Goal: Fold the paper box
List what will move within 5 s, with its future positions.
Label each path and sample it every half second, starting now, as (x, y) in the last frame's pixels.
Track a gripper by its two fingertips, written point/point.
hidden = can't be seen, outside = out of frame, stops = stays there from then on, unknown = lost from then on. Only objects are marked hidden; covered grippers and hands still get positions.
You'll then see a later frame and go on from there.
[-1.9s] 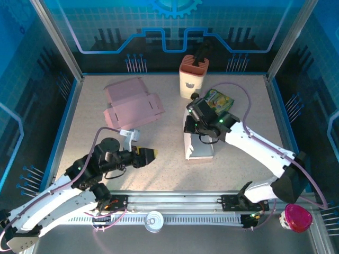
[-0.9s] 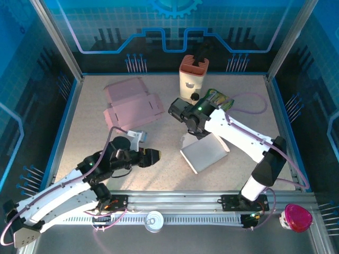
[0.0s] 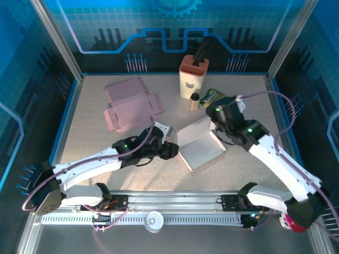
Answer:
white paper box: (200, 142) (200, 142) (200, 142) (200, 142) (196, 141) (190, 139) (185, 137) (184, 137) (184, 136) (183, 133) (182, 129)
robot's left gripper: (169, 145)/(177, 148) (173, 139)/(178, 141) (167, 137)/(174, 140) (172, 136)/(176, 139) (174, 137)/(175, 137) (166, 130)/(166, 130) (160, 126)/(160, 126) (160, 125)/(160, 125) (161, 125)/(161, 125) (162, 123)/(162, 123) (164, 116)/(164, 117)
robot's right gripper: (212, 108)/(219, 115) (222, 106)/(229, 110) (219, 108)/(227, 111) (219, 109)/(227, 113) (219, 111)/(226, 114) (217, 117)/(226, 119) (207, 123)/(216, 122) (204, 121)/(210, 119) (206, 121)/(207, 121) (205, 120)/(205, 120) (204, 117)/(204, 117)

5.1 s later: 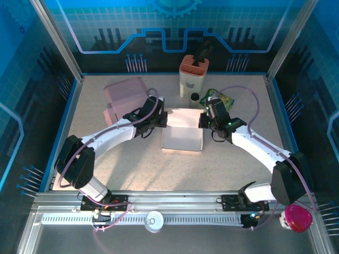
white paper box: (183, 130) (182, 133) (182, 137) (182, 137) (187, 145) (189, 146) (188, 147) (189, 146) (189, 146) stops
robot's left gripper: (164, 118)/(164, 118) (163, 123)/(164, 123) (164, 127)/(164, 127) (165, 133)/(165, 133) (168, 138)/(168, 138) (168, 139)/(168, 139) (168, 141)/(168, 141) (169, 147)/(169, 147) (168, 150)/(170, 151) (162, 159)/(169, 160) (153, 145)/(165, 144)
robot's right gripper: (204, 117)/(204, 117) (203, 123)/(203, 123) (203, 128)/(203, 128) (202, 134)/(205, 134) (198, 143)/(209, 144) (197, 150)/(209, 152) (204, 137)/(216, 143) (202, 144)/(212, 151) (205, 148)/(213, 153) (206, 149)/(214, 154) (207, 149)/(216, 154)

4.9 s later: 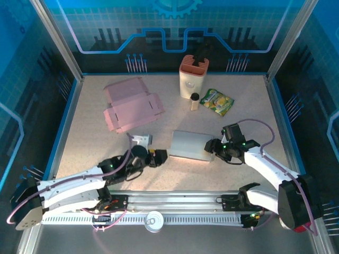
white paper box: (192, 146) (192, 147) (192, 146) (190, 146) (189, 147) (187, 148) (185, 146) (183, 143) (183, 139) (188, 138) (191, 138)
robot's left gripper: (154, 151)/(166, 152) (165, 141)/(174, 140) (170, 144)/(175, 144) (171, 145)/(174, 145) (168, 147)/(170, 147) (166, 148)/(168, 148) (163, 147)/(165, 146) (162, 146)/(164, 145) (161, 142)/(167, 143) (170, 147)/(175, 156) (173, 143)/(177, 153)
robot's right gripper: (207, 149)/(215, 154) (207, 150)/(216, 154) (207, 150)/(216, 154) (207, 150)/(213, 153) (206, 149)/(209, 150) (203, 146)/(213, 150) (197, 143)/(206, 147) (192, 142)/(198, 146) (192, 138)/(194, 142) (198, 137)/(199, 140) (200, 138)/(202, 142)

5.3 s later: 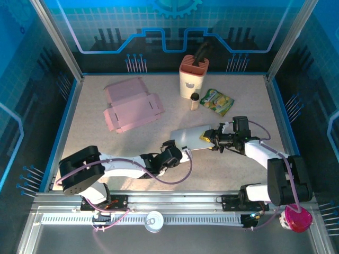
white paper box: (192, 138) (194, 139) (191, 142) (188, 144) (187, 145) (186, 145) (186, 145) (183, 148) (180, 151) stops
robot's left gripper: (175, 143)/(178, 153) (178, 143)/(180, 148) (177, 149)/(178, 154) (174, 149)/(176, 154) (173, 148)/(176, 154) (173, 146)/(176, 154) (173, 144)/(177, 151) (173, 145)/(174, 150) (168, 150)/(169, 155) (168, 151)/(169, 157) (168, 151)/(169, 158)
robot's right gripper: (201, 138)/(202, 142) (203, 135)/(205, 142) (220, 125)/(222, 135) (206, 143)/(212, 151) (201, 138)/(207, 147) (200, 136)/(203, 141) (200, 136)/(202, 139) (208, 132)/(213, 137) (201, 130)/(209, 130) (197, 133)/(203, 132) (198, 139)/(204, 138)

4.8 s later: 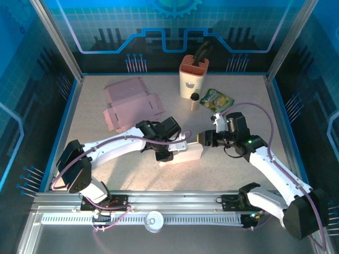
robot's left gripper: (168, 151)/(169, 158) (168, 152)/(169, 158) (168, 152)/(169, 158) (168, 151)/(169, 158) (168, 151)/(169, 158) (169, 151)/(170, 158) (169, 151)/(170, 157) (170, 148)/(172, 156) (170, 143)/(174, 153) (155, 134)/(162, 139) (148, 144)/(154, 147)
robot's right gripper: (198, 137)/(204, 136) (198, 142)/(203, 141) (200, 143)/(204, 142) (201, 145)/(205, 144) (202, 145)/(206, 145) (203, 144)/(205, 144) stops

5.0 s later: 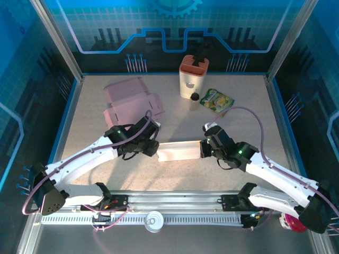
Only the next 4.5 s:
robot's left gripper: (148, 144)/(154, 147) (152, 144)/(157, 146) (154, 144)/(156, 145) (156, 145)/(156, 145) stops

